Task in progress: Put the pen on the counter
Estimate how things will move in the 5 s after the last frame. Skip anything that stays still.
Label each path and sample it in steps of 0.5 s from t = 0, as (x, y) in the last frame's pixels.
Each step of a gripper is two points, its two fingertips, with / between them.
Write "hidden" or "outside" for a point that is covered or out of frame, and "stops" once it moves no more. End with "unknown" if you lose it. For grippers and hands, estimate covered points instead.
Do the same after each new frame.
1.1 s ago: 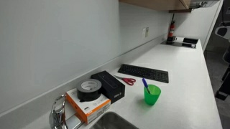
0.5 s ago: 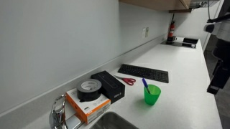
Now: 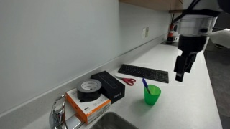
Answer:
pen with blue cap: (148, 90) (148, 90) (148, 90) (148, 90) (148, 90) (148, 90) (149, 87) (158, 77) (177, 87) (169, 96) (163, 95)
gripper: (186, 72)/(179, 80) (169, 69)/(160, 75) (163, 70)/(152, 75) (153, 79)/(142, 85) (152, 79)/(140, 86) (149, 81)/(142, 84) (146, 79)/(144, 80) (157, 62)/(155, 62) (171, 76)/(170, 77) (164, 86)/(162, 87) (157, 84)/(155, 85)

